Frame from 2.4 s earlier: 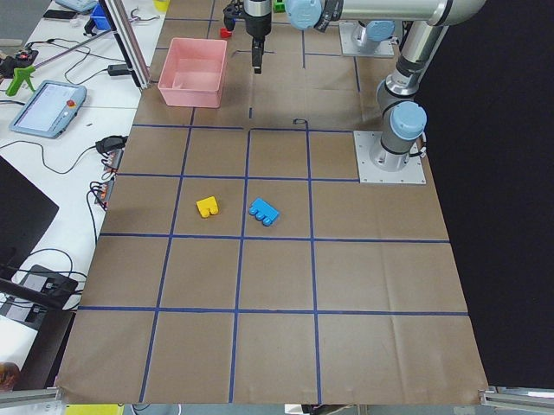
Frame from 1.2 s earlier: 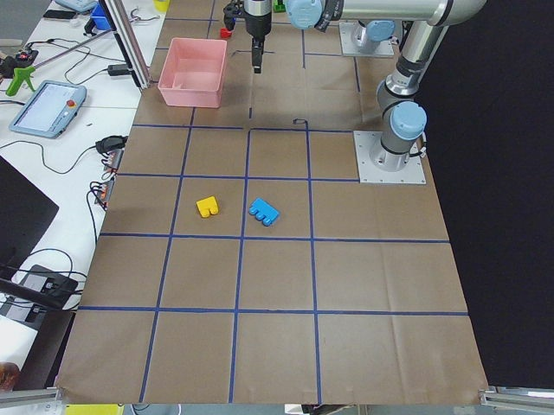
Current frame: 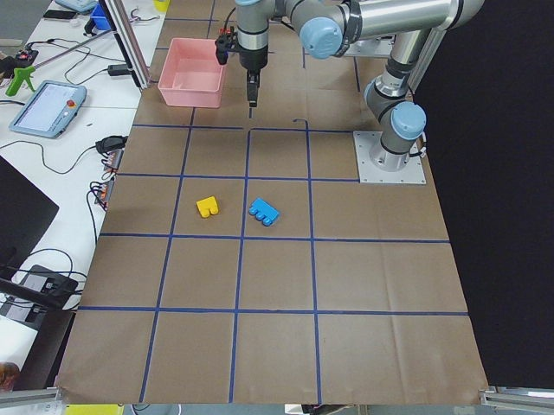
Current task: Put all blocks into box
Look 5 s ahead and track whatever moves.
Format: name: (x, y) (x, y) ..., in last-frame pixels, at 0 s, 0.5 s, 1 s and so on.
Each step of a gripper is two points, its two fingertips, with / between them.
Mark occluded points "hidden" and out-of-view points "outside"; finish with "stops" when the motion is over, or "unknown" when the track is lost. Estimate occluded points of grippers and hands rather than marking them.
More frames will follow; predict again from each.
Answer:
blue block: (264, 212) (264, 212) (264, 212) (264, 212) (264, 212) (264, 212) (264, 212) (264, 212) (265, 212) (259, 208) (248, 200)
robot's left gripper: (254, 109)/(255, 88) (264, 157)/(268, 133) (261, 170)/(282, 151) (251, 191)/(273, 177) (244, 209)/(265, 196) (246, 214)/(266, 201) (252, 216)/(271, 202) (254, 215)/(272, 202) (255, 214)/(269, 204) (255, 214)/(267, 206) (242, 210)/(255, 200)
robot's right gripper: outside outside outside outside (281, 0)/outside (280, 4)/outside (282, 4)/outside stops

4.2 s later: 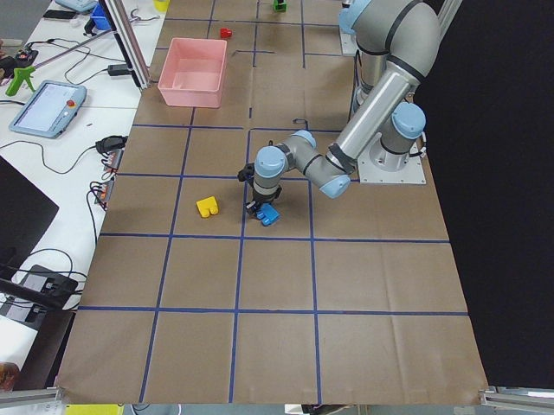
blue block: (265, 213) (255, 205) (244, 196) (213, 151) (205, 115) (198, 79) (197, 71) (200, 79) (203, 86) hidden hidden
robot's left gripper: (255, 214)/(268, 205) (252, 214)/(264, 206) (232, 199)/(245, 189) (200, 154)/(212, 143) (174, 107)/(182, 96) (183, 76)/(187, 65) (191, 73)/(194, 63) (190, 72)/(194, 56) (180, 73)/(182, 55) (169, 106)/(171, 87) (175, 151)/(175, 129)
robot's right gripper: (282, 7)/outside (282, 7)/(279, 1) (281, 4)/outside outside outside outside outside outside (205, 13)/(210, 12) (193, 36)/(197, 34) (192, 46)/(198, 43)

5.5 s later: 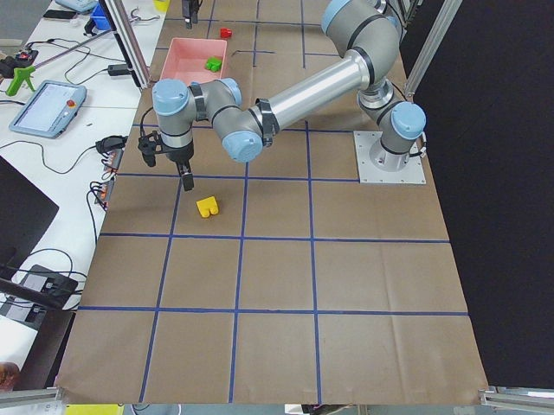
yellow block: (207, 207) (207, 207) (207, 207) (207, 207) (207, 207) (207, 207) (202, 202) (194, 196) (186, 189) (184, 151) (183, 111)
red block: (225, 33) (225, 33) (225, 33) (225, 33) (225, 33) (225, 33) (225, 28) (224, 19) (223, 11) hidden hidden
robot's left gripper: (188, 189)/(181, 167) (203, 198)/(190, 178) (215, 205)/(202, 187) (217, 209)/(204, 192) (215, 213)/(201, 196) (216, 214)/(203, 197) (214, 213)/(205, 201) (209, 210)/(201, 198) (193, 198)/(187, 184) (179, 156)/(177, 142) (181, 116)/(182, 102)
robot's right gripper: (191, 29)/(197, 24) outside (216, 6)/outside (222, 22)/(223, 11) (227, 33)/(228, 22) (227, 37)/(228, 26) (227, 35)/(227, 30) (225, 30)/(225, 26) (224, 13)/(225, 9) outside (213, 9)/(215, 8)

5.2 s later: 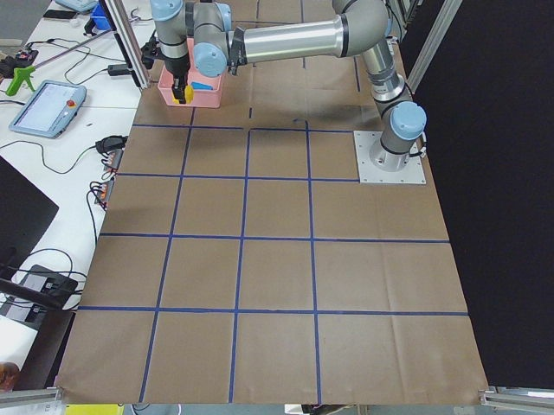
yellow block: (183, 94) (185, 84) (188, 74) hidden hidden hidden hidden hidden hidden hidden hidden
robot's left gripper: (184, 103)/(186, 91) (189, 85)/(192, 74) (191, 78)/(193, 68) (187, 77)/(189, 64) (179, 77)/(182, 61) (182, 90)/(185, 73) (228, 80)/(228, 63) (253, 72)/(254, 54) (254, 66)/(257, 49) stops
robot's right gripper: (207, 18)/(209, 16) (199, 40)/(202, 39) (198, 41)/(204, 39) (203, 24)/(208, 21) outside outside outside outside (269, 3)/outside stops

